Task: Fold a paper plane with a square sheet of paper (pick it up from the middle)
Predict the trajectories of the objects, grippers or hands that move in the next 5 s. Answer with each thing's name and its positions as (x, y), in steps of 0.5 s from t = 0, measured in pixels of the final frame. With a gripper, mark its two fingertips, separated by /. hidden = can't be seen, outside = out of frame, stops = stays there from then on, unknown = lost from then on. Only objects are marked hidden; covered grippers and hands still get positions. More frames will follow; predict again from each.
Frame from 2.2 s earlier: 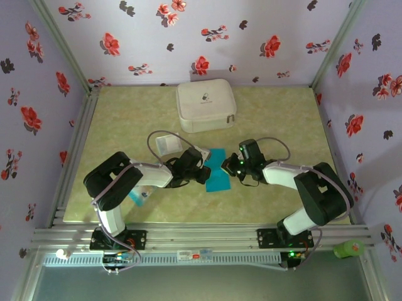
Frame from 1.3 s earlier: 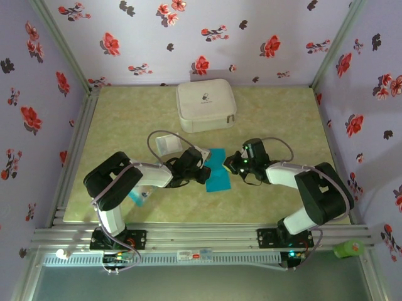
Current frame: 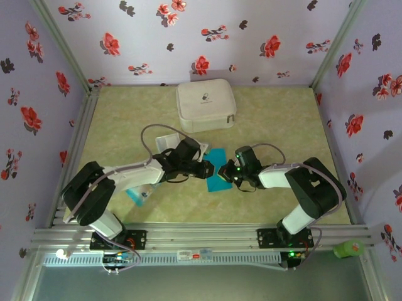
robot's left gripper: (212, 170)/(214, 170) (219, 183)/(220, 183) (217, 184)/(219, 184) (214, 187)/(216, 187) (212, 187)/(214, 187) (217, 185)/(219, 186) (213, 189)/(214, 189) (208, 192)/(209, 192) (210, 179)/(210, 179) stops

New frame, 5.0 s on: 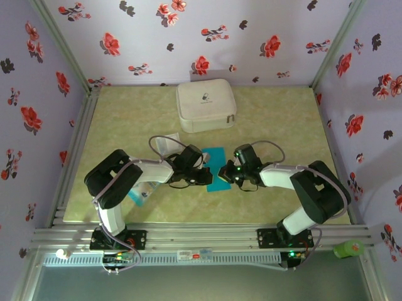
robot's left gripper: (212, 181)/(212, 181) (211, 180)/(212, 180) (211, 180)/(212, 180) (211, 180)/(212, 180) (211, 180)/(212, 180) (211, 180)/(212, 180) (209, 181)/(209, 181) (219, 179)/(220, 179) (215, 183)/(216, 183) (206, 189)/(207, 189) (202, 177)/(203, 177)
robot's right gripper: (219, 175)/(219, 175) (216, 176)/(216, 176) (227, 167)/(227, 167) (221, 170)/(221, 170) (235, 167)/(235, 167) (224, 172)/(224, 172) stops

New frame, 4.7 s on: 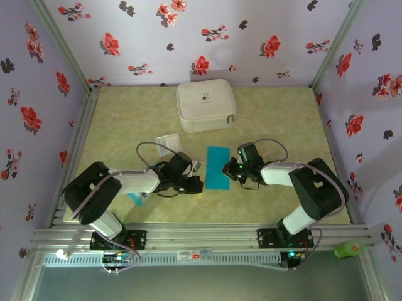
robot's left gripper: (202, 189)/(203, 189) (210, 174)/(211, 174) (212, 179)/(212, 179) (212, 180)/(212, 180) (211, 179)/(212, 179) (210, 180)/(210, 180) (210, 180)/(210, 180) (210, 175)/(210, 175) (224, 169)/(224, 169) (220, 175)/(221, 175) (210, 183)/(211, 183)
robot's right gripper: (224, 171)/(224, 172) (224, 171)/(224, 171) (225, 171)/(225, 171) (217, 174)/(217, 174) (223, 171)/(223, 172) (232, 165)/(232, 166) (227, 166)/(227, 166) stops

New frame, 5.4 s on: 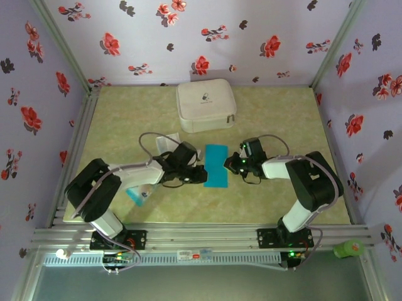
blue folded paper: (216, 166) (215, 167) (215, 167) (217, 169) (218, 170) (217, 170) (217, 171) (216, 171) (215, 171) (217, 168) (231, 164)
robot's left gripper: (206, 178)/(207, 178) (211, 168)/(212, 168) (209, 175)/(209, 175) (212, 179)/(213, 179) (212, 179)/(213, 179) (211, 179)/(212, 179) (211, 180)/(212, 180) (211, 180)/(212, 180) (211, 180)/(211, 180) (205, 179)/(209, 179) (192, 161)/(196, 160)
robot's right gripper: (225, 166)/(225, 166) (226, 163)/(228, 164) (228, 177)/(231, 180) (227, 181)/(232, 185) (224, 178)/(230, 183) (223, 173)/(229, 178) (223, 168)/(227, 172) (223, 168)/(226, 171) (223, 169)/(224, 171) (223, 168)/(223, 168) (239, 155)/(239, 155)

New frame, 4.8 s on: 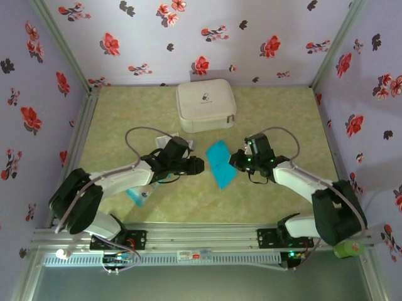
blue folded paper: (221, 163) (245, 166) (232, 169) (218, 173) (210, 176) (210, 176) (209, 176) (207, 173) stops
robot's left gripper: (199, 166)/(204, 166) (176, 160)/(183, 158) (165, 162)/(174, 161) (158, 162)/(171, 159) (150, 162)/(169, 155) (172, 165)/(182, 161) (184, 169)/(193, 166) (189, 173)/(196, 170) (192, 179)/(198, 176) (195, 178)/(200, 176) (197, 178)/(199, 177)
robot's right gripper: (230, 161)/(230, 161) (248, 154)/(248, 154) (233, 166)/(233, 166) (214, 171)/(214, 171) (201, 177)/(206, 175) (220, 172)/(221, 172) (216, 177)/(217, 177) (214, 173)/(214, 173) stops

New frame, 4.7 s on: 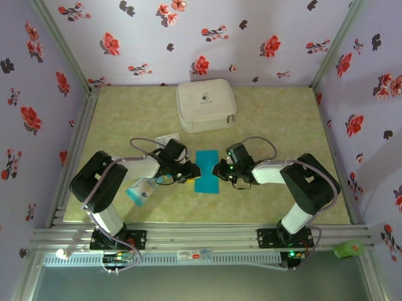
robot's left gripper: (196, 178)/(200, 176) (197, 177)/(198, 177) (195, 176)/(195, 175) (195, 174)/(195, 174) (194, 174)/(194, 174) (194, 174)/(194, 174) (194, 174)/(194, 174) (194, 174)/(194, 174) (184, 169)/(191, 165) (190, 155)/(194, 153) (200, 163)/(203, 162)
robot's right gripper: (214, 172)/(214, 173) (213, 172)/(214, 173) (207, 169)/(214, 169) (194, 192)/(201, 182) (197, 192)/(204, 181) (197, 189)/(204, 180) (197, 185)/(201, 180) (198, 184)/(199, 183) stops

